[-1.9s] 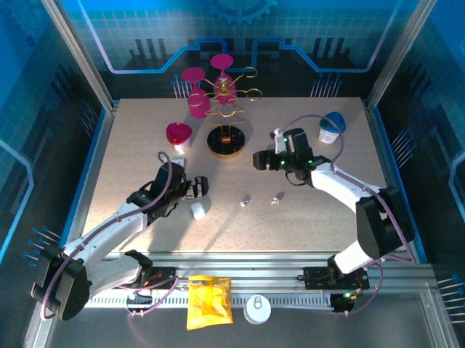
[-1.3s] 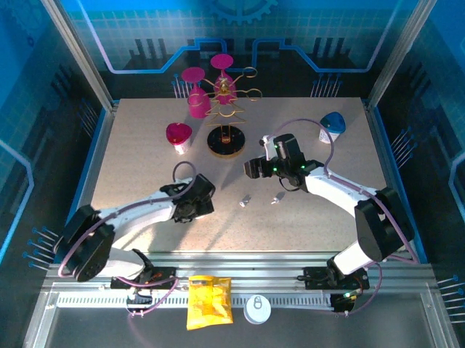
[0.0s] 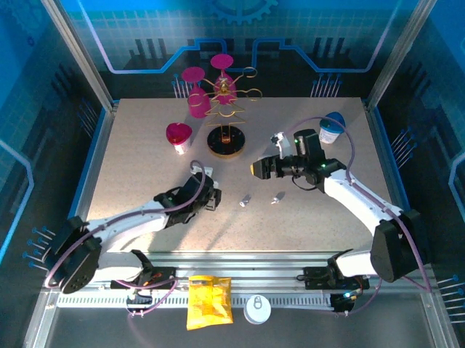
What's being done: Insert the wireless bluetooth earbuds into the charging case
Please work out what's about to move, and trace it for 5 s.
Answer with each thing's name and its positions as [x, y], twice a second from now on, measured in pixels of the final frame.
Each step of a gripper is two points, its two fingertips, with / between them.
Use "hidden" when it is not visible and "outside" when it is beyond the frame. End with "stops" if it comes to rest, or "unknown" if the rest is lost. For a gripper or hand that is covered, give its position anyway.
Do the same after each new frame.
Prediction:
white earbud charging case: hidden [234, 179] [233, 180] [243, 165] [247, 153] [246, 157] [247, 161] [248, 163] [249, 173] [245, 175] [241, 176]
robot's left gripper: [206, 191]/[216, 193] [228, 179]/[234, 187] [232, 180]/[238, 189] [227, 165]/[245, 187] [238, 163]/[247, 178] [244, 159]/[247, 172] [247, 163]/[248, 167] [249, 166]/[249, 170] [249, 174]/[250, 179] [241, 175]/[243, 180] [239, 177]/[241, 183]
robot's right gripper: [252, 168]/[266, 164] [244, 173]/[252, 171] [237, 181]/[240, 181] [242, 172]/[244, 171] [253, 152]/[253, 151] [253, 159]/[252, 157] [253, 162]/[253, 160] [254, 162]/[254, 155] [254, 156]/[258, 146] [276, 152]/[288, 146] [279, 193]/[291, 194]

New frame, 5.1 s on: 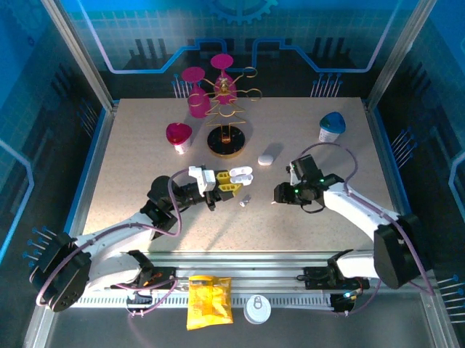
white wireless earbud: [244, 202] [244, 202] [244, 202] [244, 204] [249, 204] [253, 205] hidden hidden [254, 207] stops
robot's right gripper: [277, 196]/[288, 197] [264, 201]/[273, 201] [240, 197]/[249, 193] [239, 202]/[245, 198] [246, 203]/[250, 200] [248, 204]/[255, 200] [250, 209]/[256, 205] [247, 207]/[255, 202] [247, 210]/[253, 204] [247, 209]/[251, 205] [247, 200]/[252, 196]

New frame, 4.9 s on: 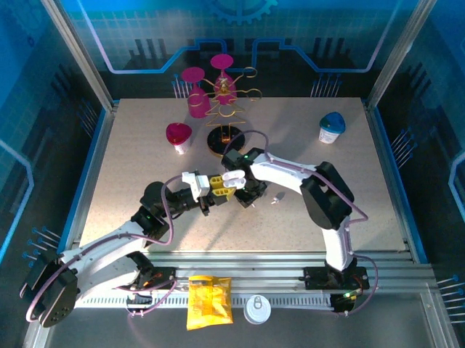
white earbud charging case: [234, 181] [232, 178] [233, 178] [234, 175] [233, 174] stops
white wireless earbud: [252, 204] hidden [255, 181] [253, 175] [247, 175] [240, 175] [242, 176] [243, 175] [239, 176] [238, 175] [243, 173]
robot's right gripper: [247, 204]/[251, 201] [251, 182]/[256, 180] [254, 177]/[257, 174] [252, 171]/[255, 167] [241, 172]/[244, 167] [240, 171]/[243, 166] [239, 173]/[245, 164] [243, 170]/[249, 161] [240, 171]/[246, 163] [237, 171]/[246, 159] [241, 169]/[250, 159]

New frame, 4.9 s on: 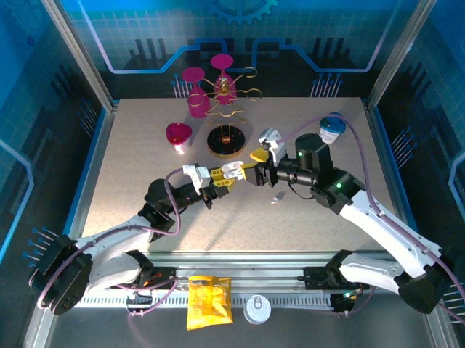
white earbud charging case: [232, 170] [232, 171] [232, 171] [232, 173] [230, 168] [230, 167] [230, 166] [229, 166] [229, 166] [229, 166] [226, 162]
white wireless earbud: [243, 173] [242, 174] [241, 173] [240, 174] [242, 172] [237, 171] [235, 170] [235, 169] [234, 168] [233, 167] [231, 163]
robot's right gripper: [242, 167]/[251, 156] [242, 169]/[249, 162] [241, 167]/[247, 160] [242, 168]/[247, 163] [244, 169]/[249, 164] [235, 169]/[241, 165] [236, 168]/[239, 165] [238, 166]/[240, 165] [233, 166]/[240, 162] [236, 167]/[240, 165] [238, 166]/[241, 164]

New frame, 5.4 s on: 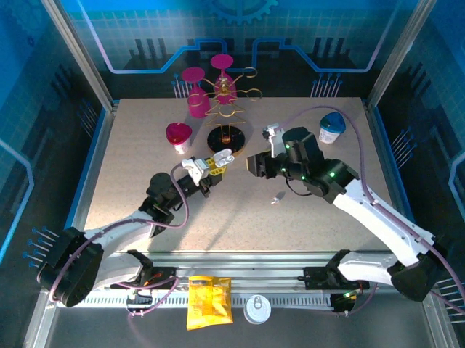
white wireless earbud: [229, 159] [229, 163] [231, 167] stops
white wireless earbud: [275, 201] [275, 201] [275, 201] hidden [267, 202] [266, 202] [267, 200] [268, 205] [269, 207] [264, 209] [257, 211]
robot's right gripper: [249, 160]/[259, 156] [279, 174]/[291, 174] [279, 201]/[288, 201] [274, 201]/[281, 201] [264, 199]/[271, 199] [264, 197]/[269, 197] [266, 197]/[267, 197] [269, 204]/[270, 204] [276, 201]/[282, 202] [265, 200]/[272, 198] [269, 204]/[270, 204]

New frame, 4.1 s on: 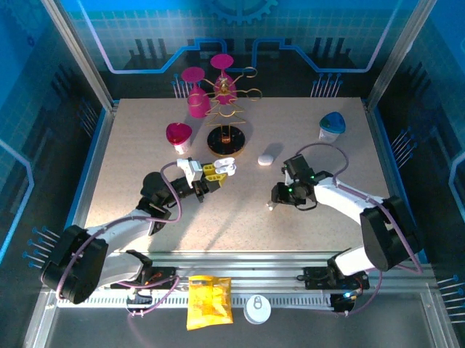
white wireless earbud: [270, 207] [263, 209] [256, 211] [249, 214] [256, 212] [256, 213] [254, 213] [253, 213] [252, 213] [252, 211] [253, 199]
robot's right gripper: [275, 198]/[283, 199] [266, 202]/[272, 200] [268, 205]/[268, 205] [248, 210]/[248, 210] [253, 208]/[258, 209] [257, 207]/[265, 207] [255, 214]/[261, 215] [249, 204]/[254, 205] [252, 209]/[258, 209] [252, 211]/[257, 211] [254, 204]/[256, 203]

